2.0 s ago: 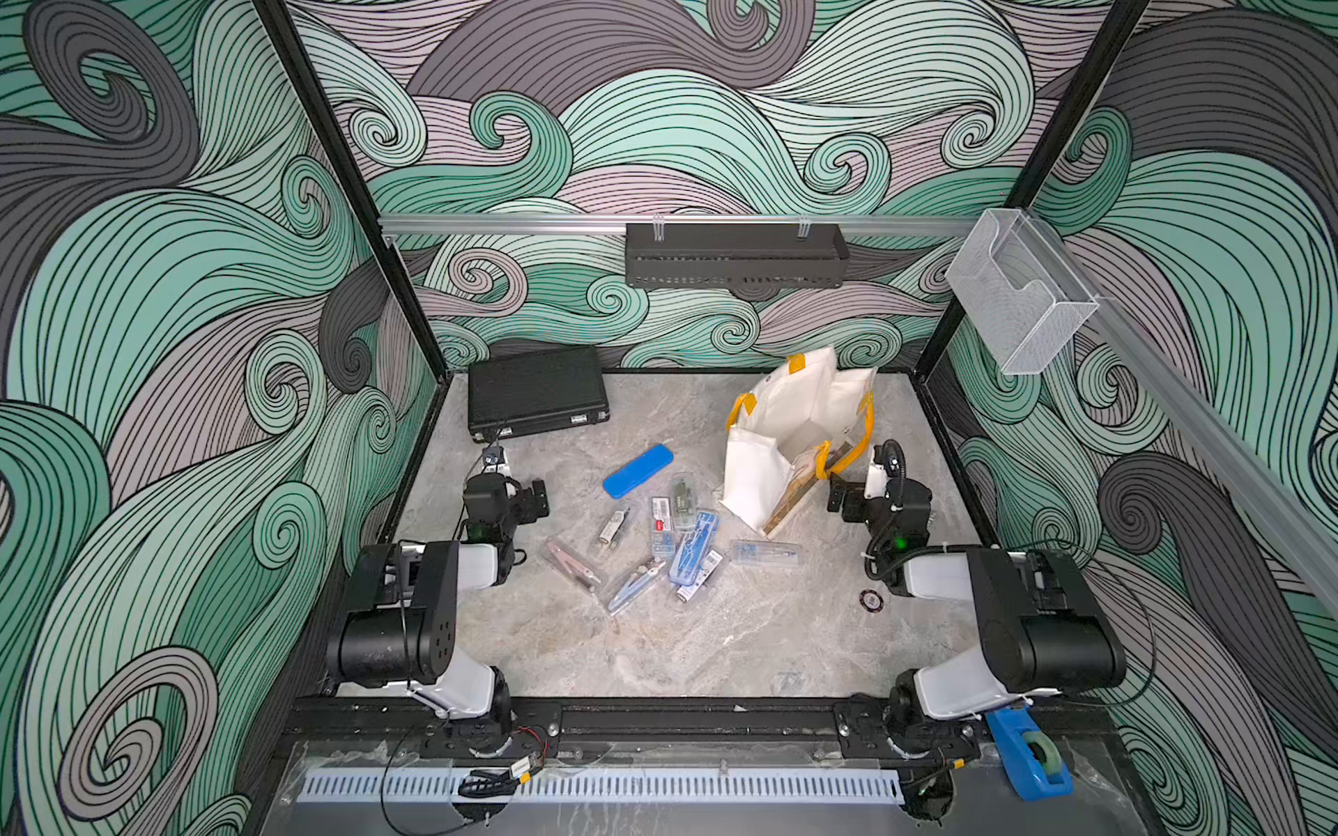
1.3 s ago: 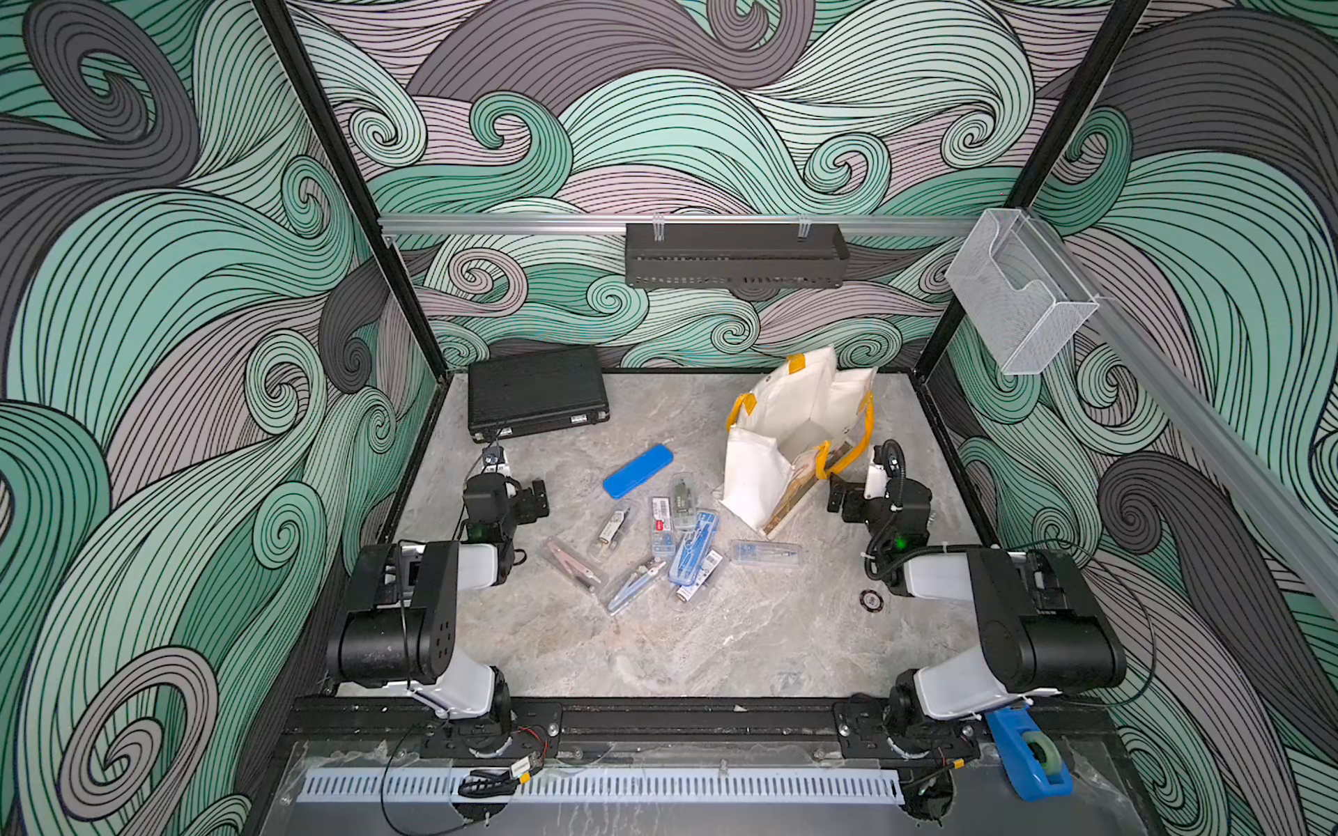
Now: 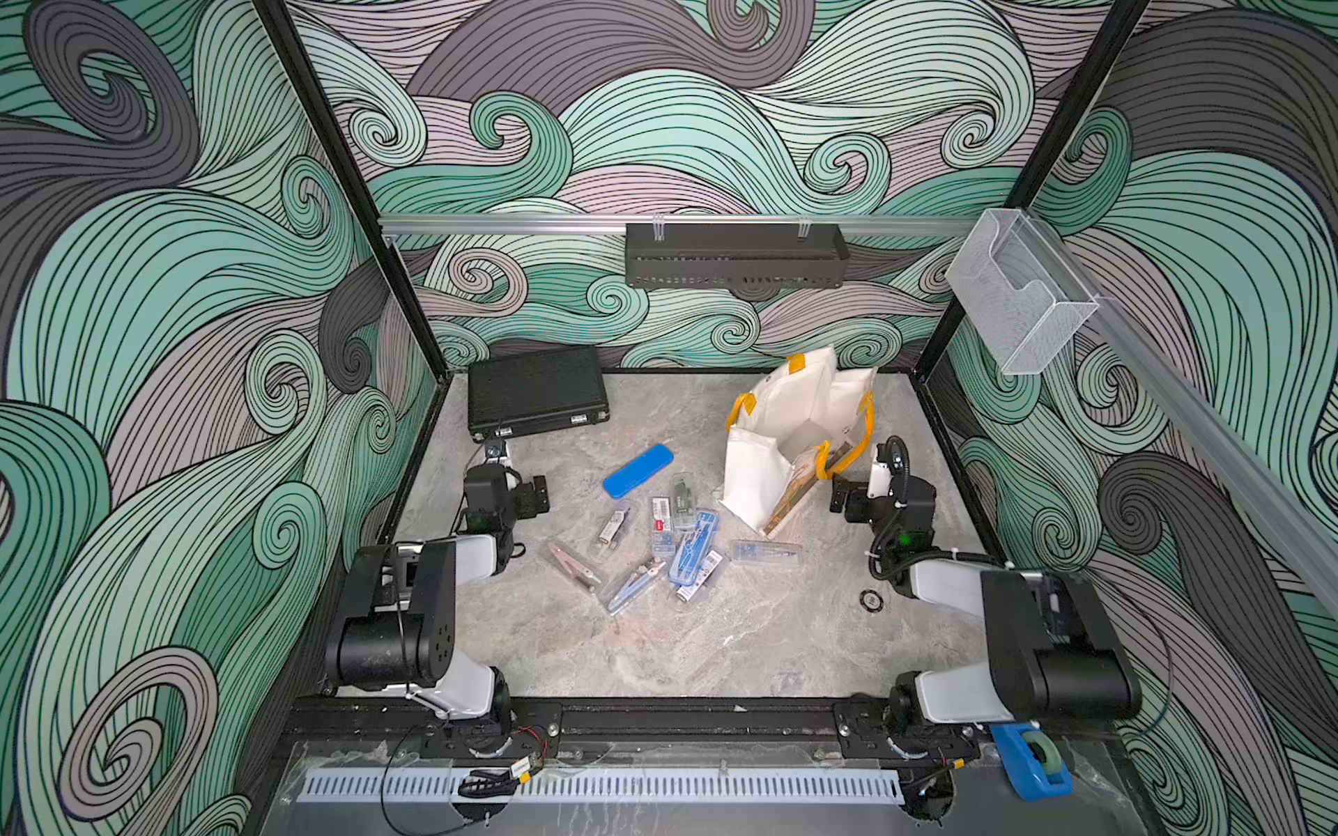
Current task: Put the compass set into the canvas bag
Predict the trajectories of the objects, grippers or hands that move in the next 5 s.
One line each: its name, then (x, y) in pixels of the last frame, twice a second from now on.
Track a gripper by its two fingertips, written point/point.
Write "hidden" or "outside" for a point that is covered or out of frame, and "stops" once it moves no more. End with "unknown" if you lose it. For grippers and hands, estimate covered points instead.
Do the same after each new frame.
canvas bag with yellow handles: (797, 437) (797, 437) (797, 437) (800, 432) (804, 427) (809, 420) stops
robot's left gripper: (492, 485)/(541, 479) (527, 466)/(576, 457) (597, 475)/(642, 481) (608, 468)/(648, 479) (604, 469)/(644, 482) (605, 470)/(643, 483) (615, 456)/(651, 472) (622, 464)/(654, 482) stops
robot's right gripper: (834, 476)/(884, 478) (847, 467)/(900, 480) (777, 521)/(823, 518) (720, 527)/(760, 511) (702, 508)/(744, 497) (701, 449)/(742, 446) (678, 462)/(718, 453) (680, 445)/(722, 434) stops

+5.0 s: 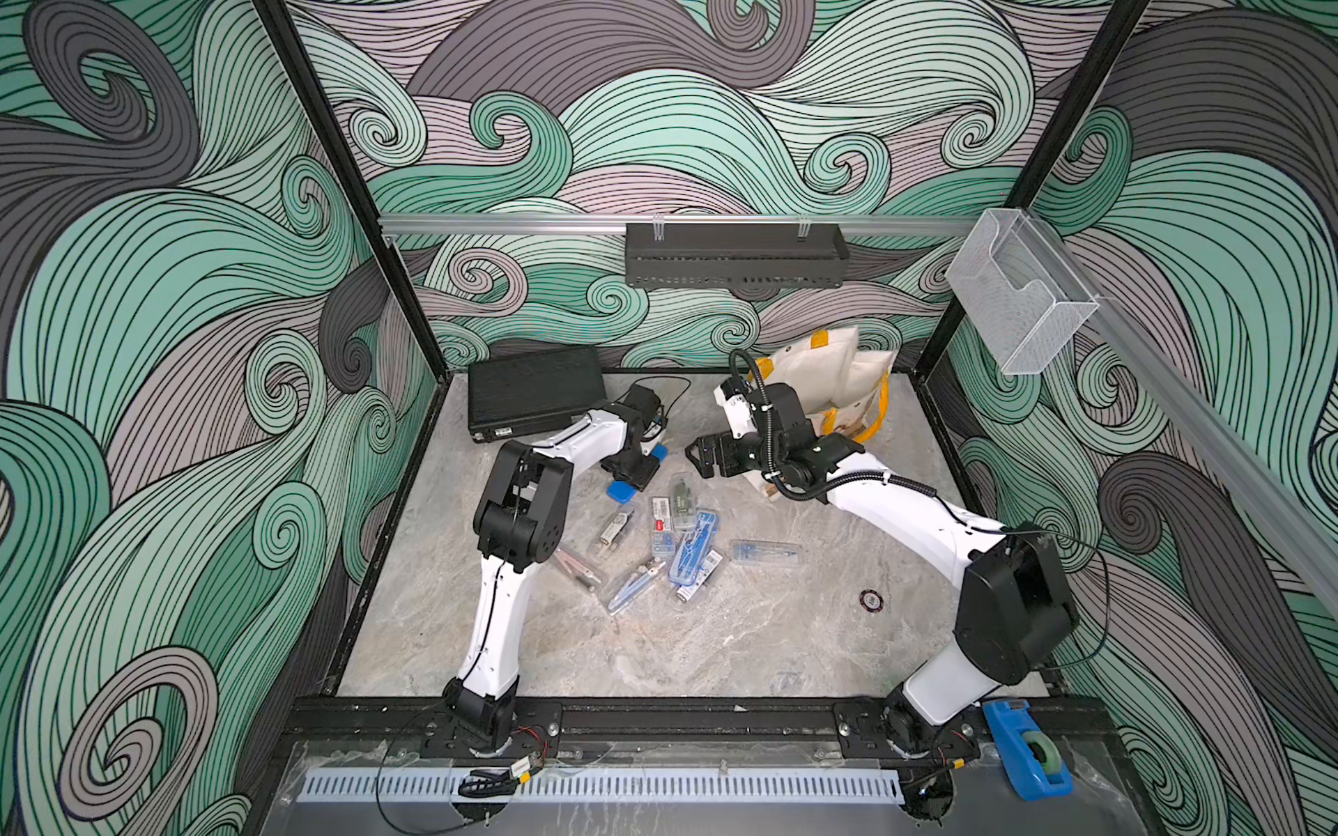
blue plastic case: (638, 472) (640, 468) (646, 462) (658, 449) (664, 442) (667, 441) (667, 441) (667, 441) (671, 449) (704, 385) (783, 342)
robot's left gripper: (626, 473)/(647, 486) (629, 469)/(650, 481) (633, 463)/(655, 474) (648, 449)/(670, 458) (656, 446)/(677, 454) (657, 446)/(678, 454) (658, 446)/(679, 453) (658, 445)/(679, 452) (647, 442)/(685, 454) (646, 431)/(683, 443) (644, 442)/(681, 451)
robot's right gripper: (687, 452)/(730, 441) (682, 464)/(723, 457) (682, 458)/(719, 458) (686, 421)/(711, 430) (683, 410)/(704, 419) (679, 413)/(694, 420) (677, 405)/(684, 409) (676, 405)/(682, 408) (677, 411)/(683, 413) (709, 351)/(716, 353) (821, 294)/(828, 297)

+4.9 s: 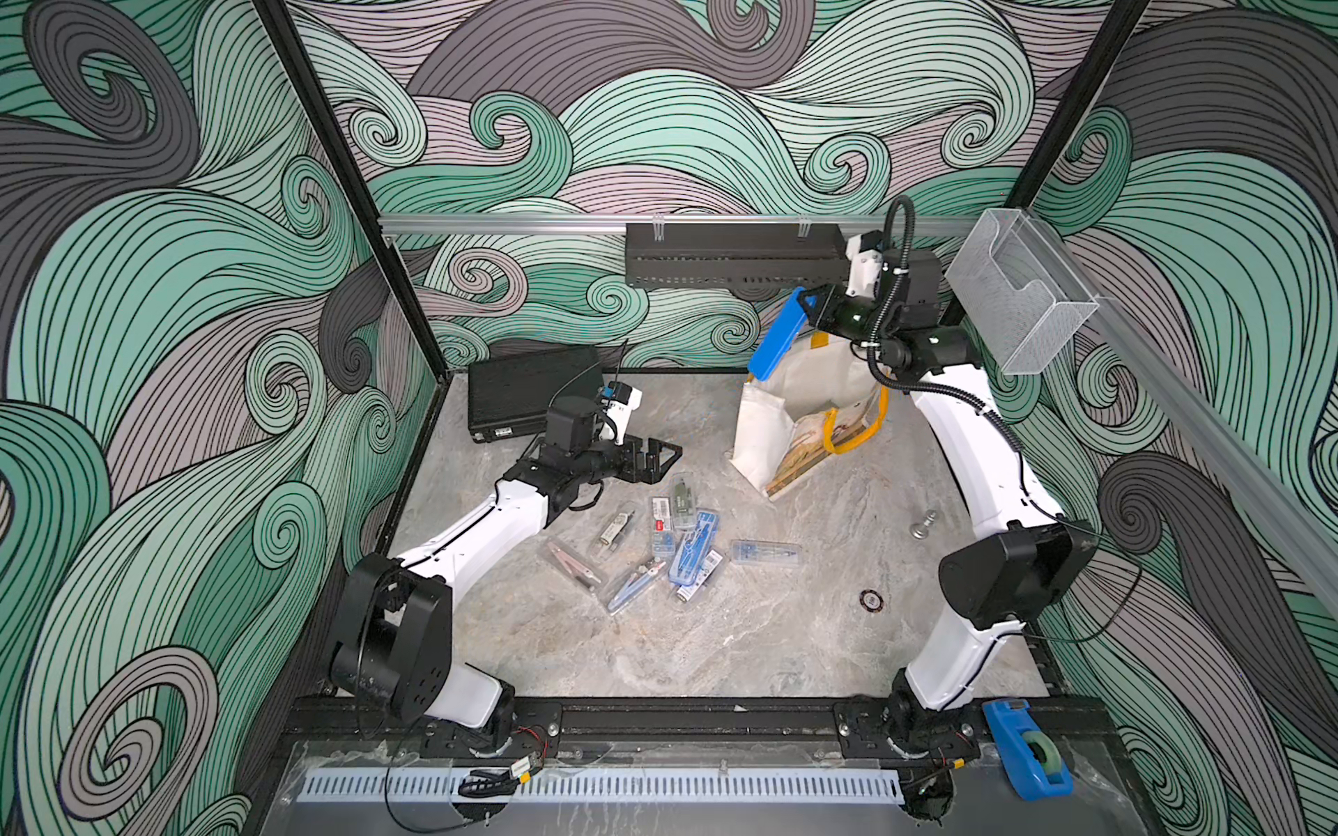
blue plastic case: (780, 334) (798, 375) hidden hidden hidden hidden hidden hidden hidden hidden hidden
robot's left gripper: (644, 443)/(681, 452) (640, 444)/(678, 449) (631, 462)/(673, 462) (609, 467)/(655, 459) (601, 475)/(648, 466) (599, 480)/(646, 470) (593, 503)/(640, 496) (592, 536)/(637, 539) (587, 544)/(628, 548) (595, 544)/(624, 547) (602, 535)/(627, 537)
robot's right gripper: (799, 297)/(806, 300) (826, 342)/(833, 344) (805, 386)/(813, 387) (805, 382)/(815, 385) (796, 374)/(817, 378) (737, 398)/(763, 389) (696, 501)/(719, 488) (685, 505)/(708, 496) stops

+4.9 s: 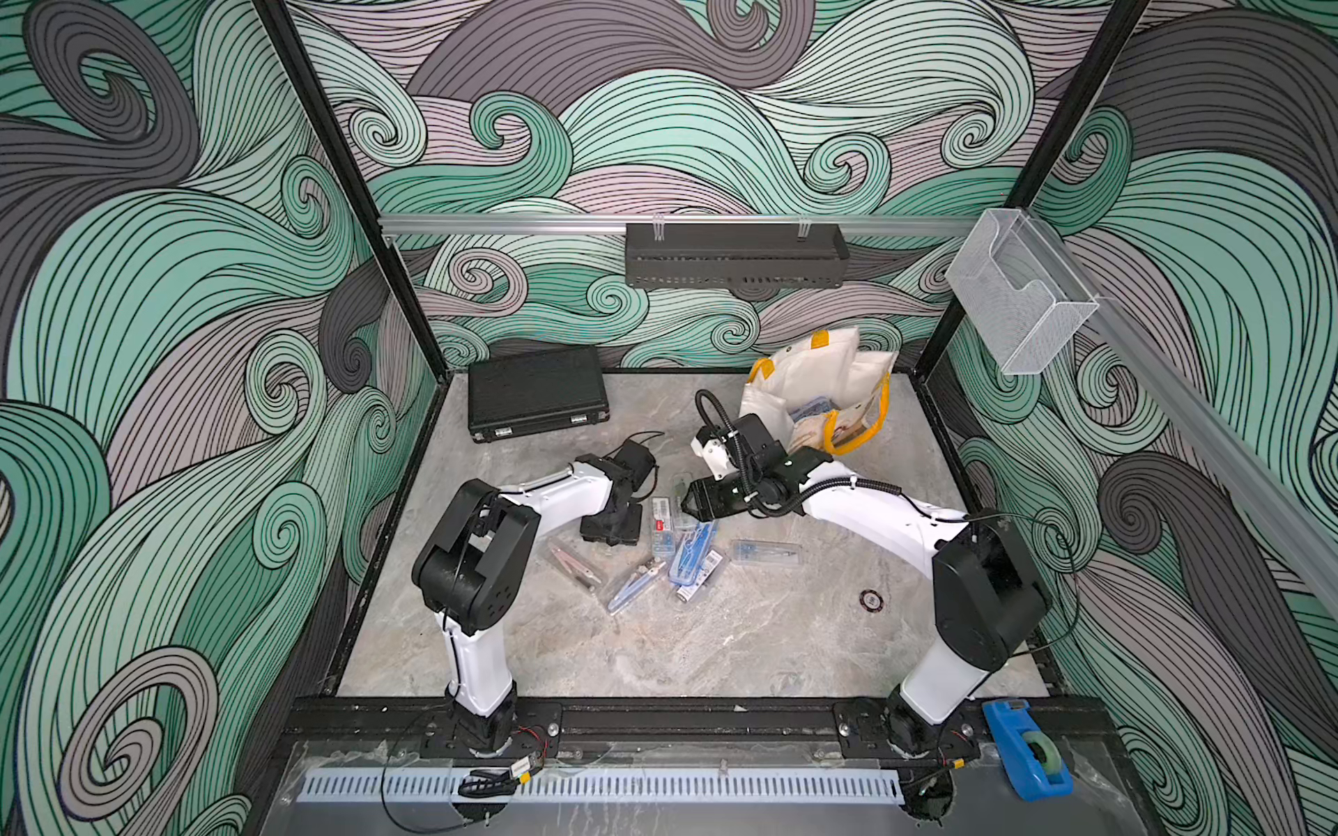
robot's right gripper: (684, 507)/(707, 502) (684, 506)/(707, 502) (677, 498)/(699, 497) (667, 483)/(688, 485) stops

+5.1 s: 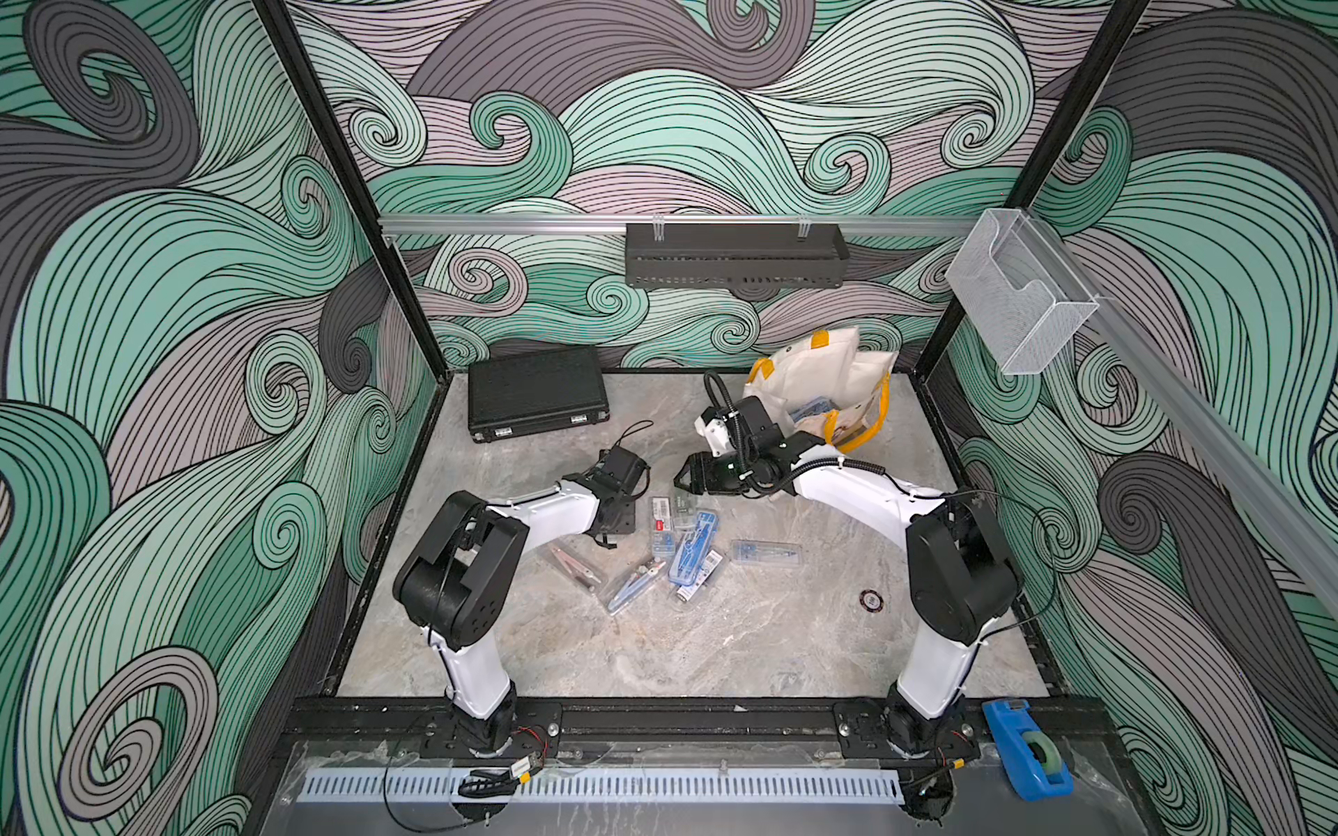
small clear compass case: hidden hidden (665, 479) (667, 479) (670, 477) (674, 476) (677, 474) (751, 397) (800, 385) hidden hidden
robot's left gripper: (597, 518)/(620, 518) (623, 500)/(645, 501) (646, 490)/(667, 491) (651, 486)/(671, 487) (650, 486)/(670, 487) (650, 484)/(670, 485) (632, 475)/(675, 478) (615, 470)/(662, 471) (612, 474)/(658, 473) (606, 481)/(653, 477) (594, 492)/(642, 484)
robot's right gripper: (676, 482)/(698, 484) (669, 468)/(690, 470) (664, 447)/(686, 449) (658, 447)/(678, 451) (655, 448)/(667, 452) (657, 447)/(663, 449) (668, 446)/(675, 447) (756, 335)/(764, 336) (824, 343)/(833, 345) (806, 398)/(814, 399) (799, 389)/(816, 390)

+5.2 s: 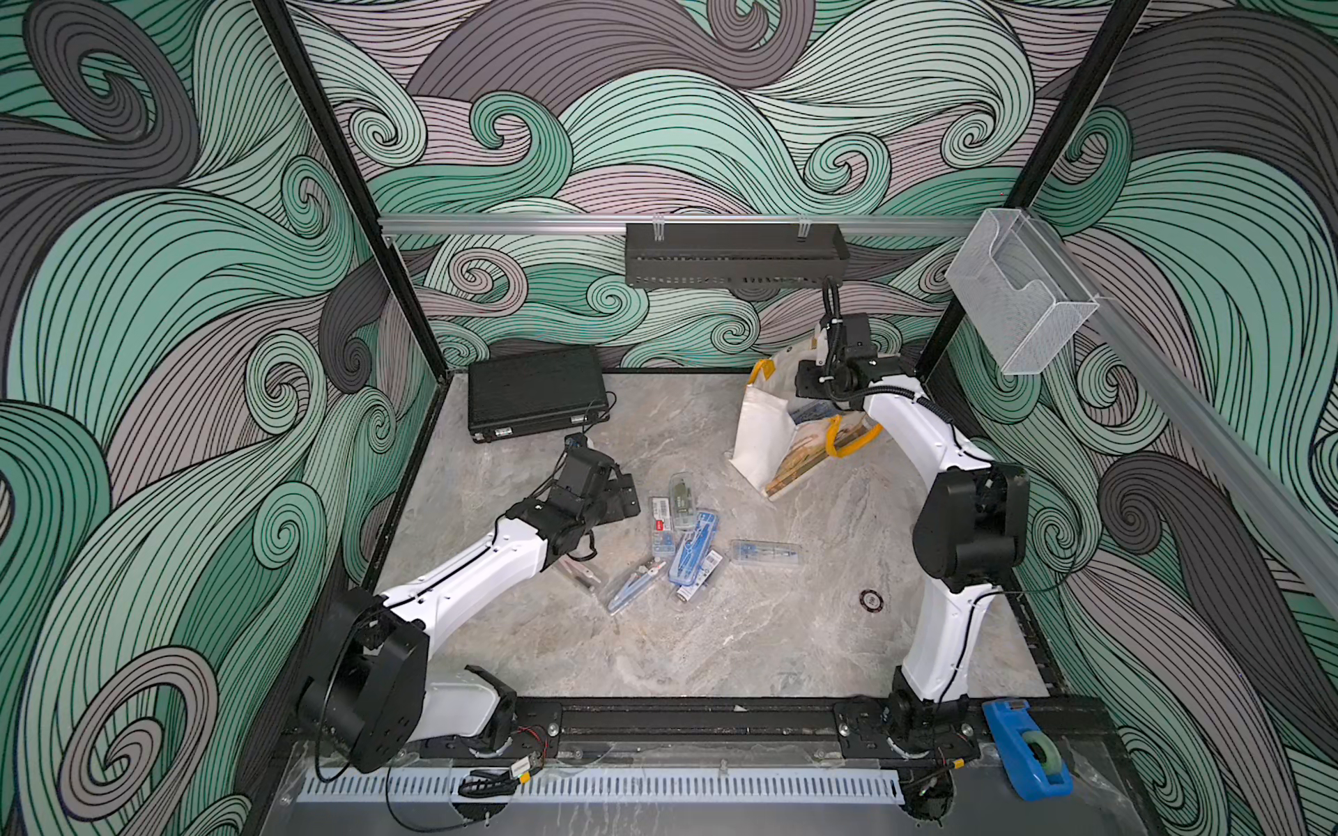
clear case with pink compass: (571, 564) (571, 564) (571, 564) (571, 564) (581, 561) (590, 554) (600, 536) (618, 512) (648, 481) stops
robot's left gripper: (583, 500)/(632, 488) (540, 528)/(592, 505) (544, 575)/(595, 554) (553, 585)/(594, 563) (565, 568)/(593, 552) (575, 552)/(596, 540) (579, 543)/(600, 533) (608, 502)/(627, 491) (636, 469)/(653, 457) stops
robot's right gripper: (797, 380)/(819, 382) (754, 379)/(779, 373) (697, 466)/(717, 455) (688, 479)/(708, 470) (686, 480)/(705, 471) (678, 484)/(697, 477) (674, 488)/(693, 481) (667, 492)/(685, 488) (664, 489)/(680, 487) (658, 484)/(672, 483) (655, 481)/(663, 482)

